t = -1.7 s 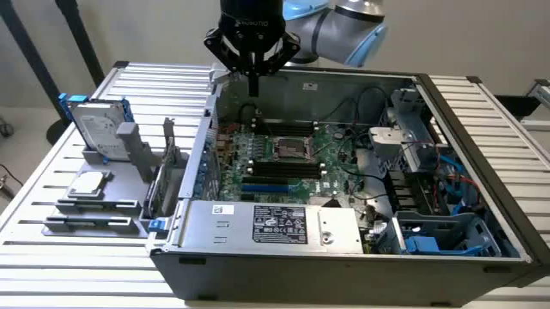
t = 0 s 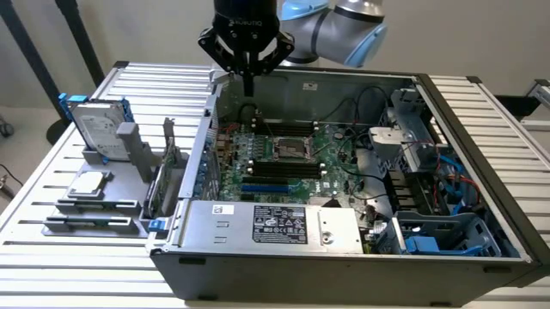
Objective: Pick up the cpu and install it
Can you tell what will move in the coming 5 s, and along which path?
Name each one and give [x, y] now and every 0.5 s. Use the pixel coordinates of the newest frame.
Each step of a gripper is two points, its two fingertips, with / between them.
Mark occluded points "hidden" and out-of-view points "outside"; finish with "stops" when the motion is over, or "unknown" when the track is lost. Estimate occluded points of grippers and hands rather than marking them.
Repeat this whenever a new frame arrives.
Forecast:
gripper: [248, 94]/[248, 94] [234, 93]/[233, 93] [219, 92]/[219, 92] [204, 92]/[204, 92] [190, 91]/[189, 91] [175, 90]/[175, 90] [161, 90]/[160, 90] [146, 89]/[146, 89] [131, 90]/[131, 90] [117, 92]/[116, 92] [102, 94]/[102, 94]

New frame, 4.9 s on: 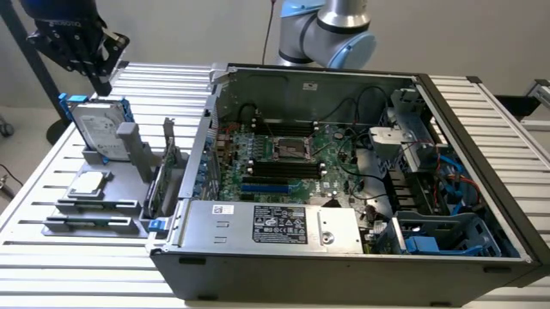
gripper: [105, 93]/[105, 93] [91, 96]/[91, 96] [77, 98]/[77, 98] [63, 100]/[63, 100] [61, 100]/[61, 100] [61, 100]/[61, 100] [61, 100]/[61, 100] [65, 101]/[57, 100] [71, 101]/[50, 99] [77, 104]/[45, 101] [77, 111]/[46, 108]

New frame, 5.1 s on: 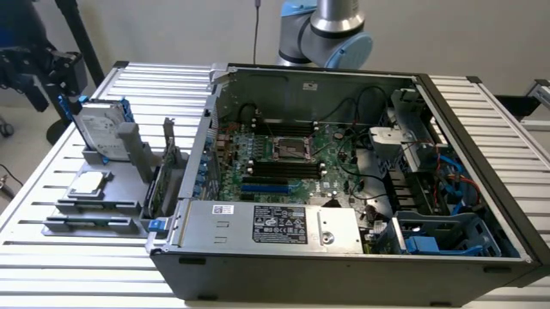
gripper: [77, 112]/[46, 110] [77, 119]/[45, 116] [77, 124]/[45, 122] [78, 130]/[46, 128] [79, 135]/[47, 133] [80, 139]/[49, 138] [83, 143]/[51, 142] [85, 147]/[54, 146] [87, 150]/[56, 150] [89, 154]/[59, 154] [91, 158]/[61, 158]

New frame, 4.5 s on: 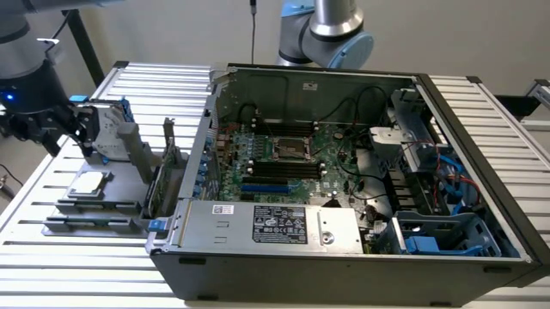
gripper: [89, 154]/[59, 154] [91, 158]/[61, 158] [93, 161]/[63, 161] [94, 165]/[65, 165] [96, 168]/[67, 168] [97, 171]/[69, 172] [99, 175]/[71, 175] [101, 178]/[73, 179] stops

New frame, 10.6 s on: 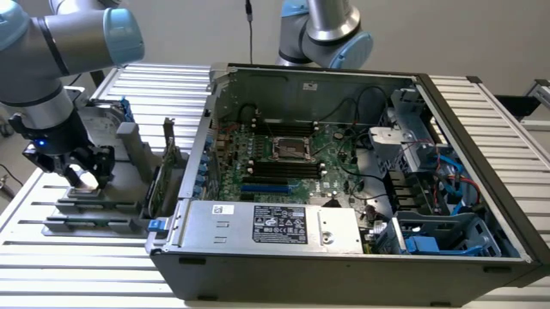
silver square CPU: [88, 183] [88, 183] [87, 181] [85, 178] [82, 171] [78, 164] [75, 156] [74, 147] [76, 137] [83, 128] [87, 123]
gripper: [104, 184]/[77, 183] [103, 184]/[78, 183] [103, 184]/[79, 184] [101, 182]/[77, 181] [98, 177]/[73, 176] [93, 169]/[67, 168] [89, 161]/[63, 160] [90, 153]/[62, 151] [92, 144]/[63, 142] [98, 134]/[68, 133] [106, 124]/[76, 122]

